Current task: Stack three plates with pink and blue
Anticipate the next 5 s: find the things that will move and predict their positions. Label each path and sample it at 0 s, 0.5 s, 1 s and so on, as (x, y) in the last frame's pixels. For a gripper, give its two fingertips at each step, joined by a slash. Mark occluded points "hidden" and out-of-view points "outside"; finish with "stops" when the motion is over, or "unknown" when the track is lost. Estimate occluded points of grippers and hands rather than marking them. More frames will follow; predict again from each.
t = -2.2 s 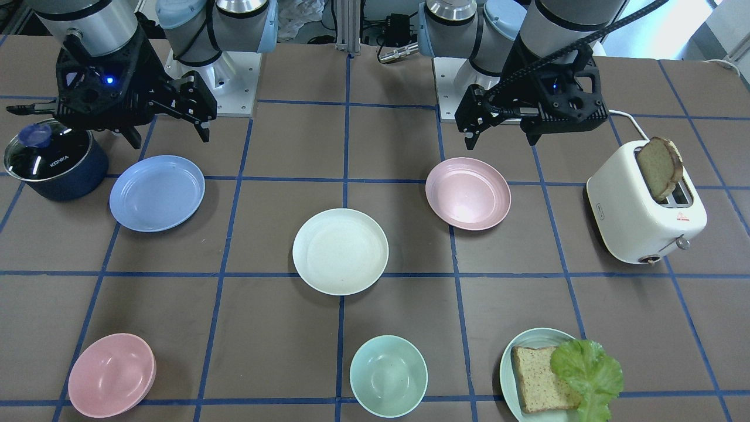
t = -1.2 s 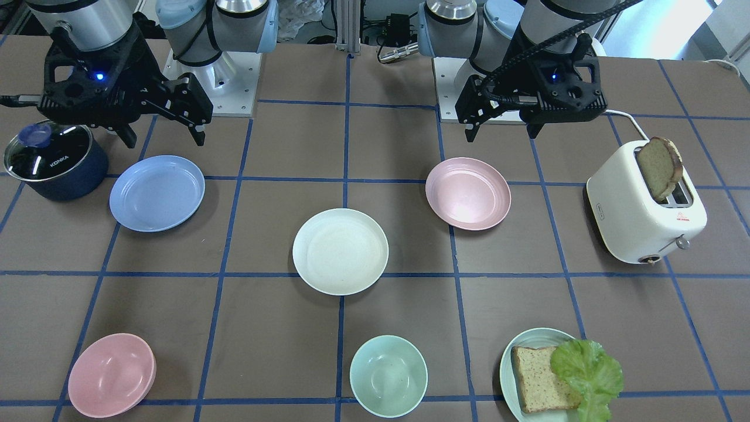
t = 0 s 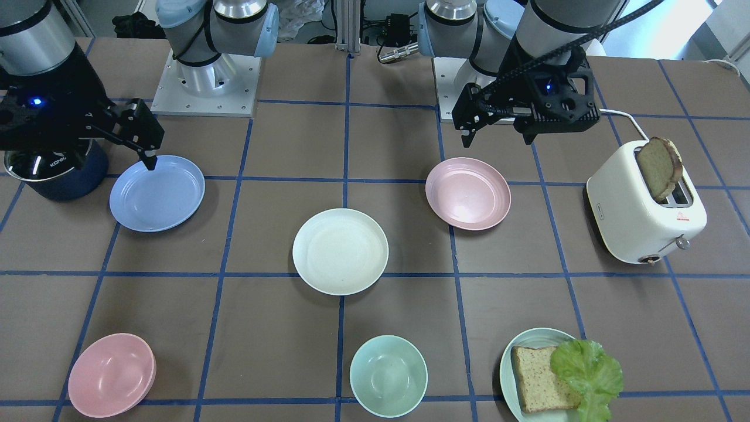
pink plate: (468, 193) (468, 193) (468, 193) (468, 193) (469, 194) (474, 196) (444, 207) (404, 219) (376, 226) (351, 230) (345, 239)
blue plate: (157, 193) (157, 193) (157, 193) (157, 193) (157, 193) (157, 193) (156, 195) (154, 197) (139, 205) (121, 216) (137, 229)
robot's left gripper: (522, 140)/(467, 143) (502, 156)/(453, 159) (467, 181)/(425, 182) (450, 190)/(413, 189) (438, 189)/(420, 189) (434, 192)/(430, 192) (431, 206)/(429, 207) (367, 221)/(365, 222) (311, 223)/(309, 224) (305, 236)/(303, 236) (294, 251)/(292, 251)
robot's right gripper: (153, 165)/(89, 164) (120, 190)/(63, 190) (122, 196)/(74, 200) (126, 196)/(84, 201) (132, 202)/(95, 207) (133, 198)/(105, 202) (125, 198)/(114, 199) (117, 197)/(114, 198) (87, 199)/(84, 199) (75, 210)/(73, 211) (77, 228)/(75, 228)

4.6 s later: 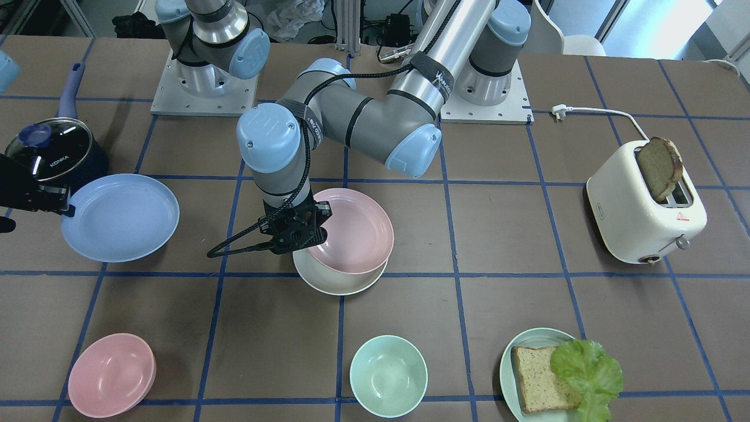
pink plate: (348, 231) (345, 240) (342, 249) (341, 251) (341, 251) (341, 251) (341, 251) hidden hidden hidden hidden
blue plate: (120, 217) (139, 231) (158, 244) (208, 247) (267, 248) (305, 249) (328, 251) (335, 250) stops
robot's left gripper: (304, 237)/(302, 238) (294, 252)/(292, 253) (309, 250)/(279, 257) (372, 235)/(322, 244) (448, 186)/(393, 189) (489, 138)/(430, 137) (506, 144)/(450, 146) (510, 148)/(453, 150) stops
robot's right gripper: (73, 212)/(71, 213) (80, 229)/(78, 229) (109, 236)/(107, 236) (153, 236)/(151, 235) (221, 228)/(219, 227) (270, 228)/(268, 227) (286, 231)/(284, 231) (293, 233)/(290, 232) (285, 248)/(259, 242) (237, 253)/(187, 245) (211, 190)/(151, 187)

